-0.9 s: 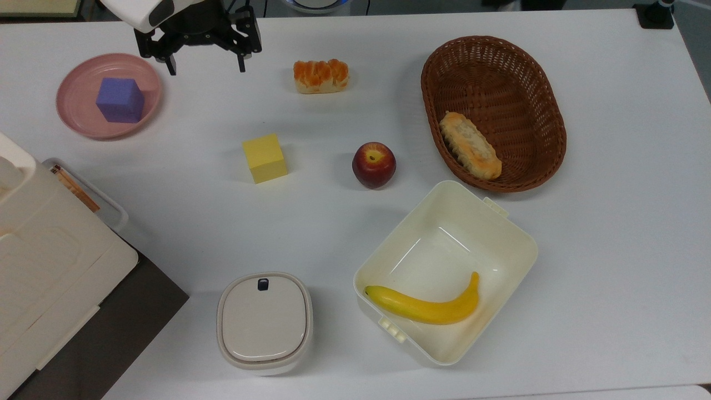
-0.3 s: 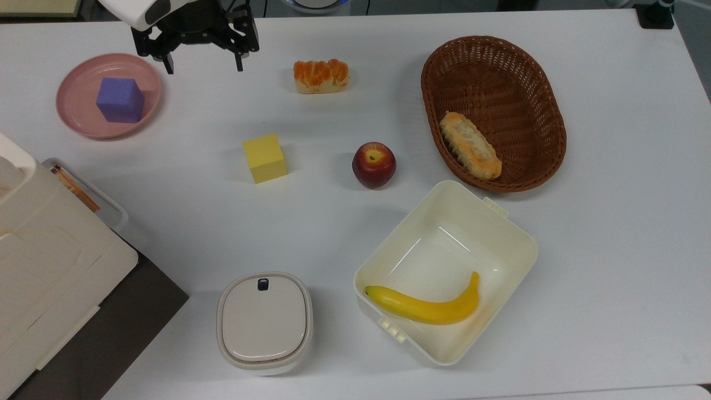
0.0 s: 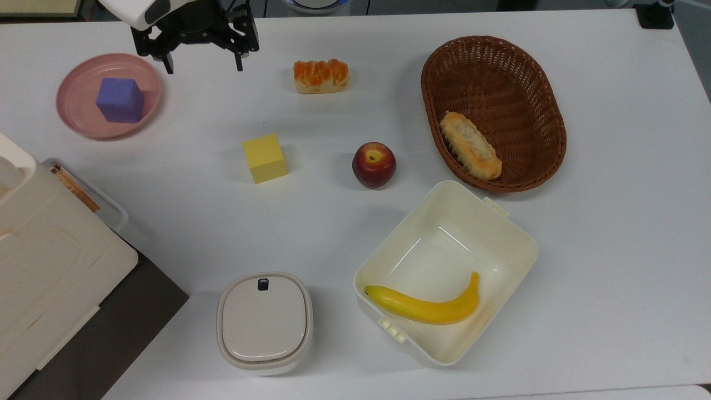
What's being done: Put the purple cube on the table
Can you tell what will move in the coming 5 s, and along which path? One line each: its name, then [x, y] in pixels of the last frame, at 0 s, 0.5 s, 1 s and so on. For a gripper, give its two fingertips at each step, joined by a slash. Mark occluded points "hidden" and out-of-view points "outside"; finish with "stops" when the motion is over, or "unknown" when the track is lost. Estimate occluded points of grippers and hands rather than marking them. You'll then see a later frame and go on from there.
gripper: [173, 68]/[236, 65] [174, 68]/[237, 65] [174, 68]/[237, 65] [172, 65]/[236, 62] [130, 49]/[193, 51] [87, 36]/[148, 39] [75, 45]/[131, 49] [89, 64]/[139, 68] [99, 94]/[146, 97] [102, 103]/[131, 105] [106, 104]/[133, 105]

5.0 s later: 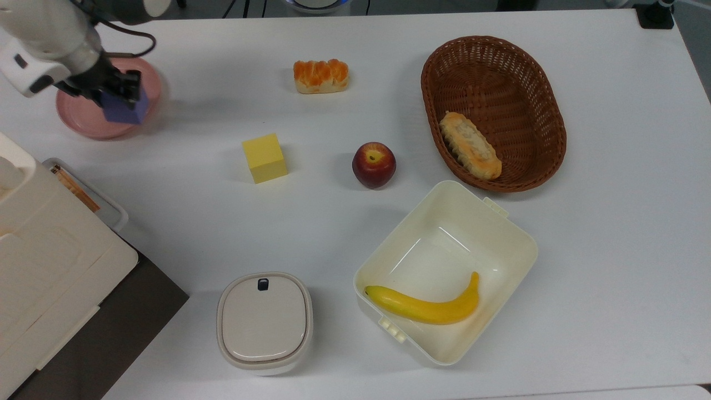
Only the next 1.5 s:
purple cube: [126, 102] [197, 143] [228, 170] [233, 176]
gripper: [104, 103]/[132, 105] [173, 133]/[204, 135] [173, 139]/[226, 141] [190, 114]/[252, 113]

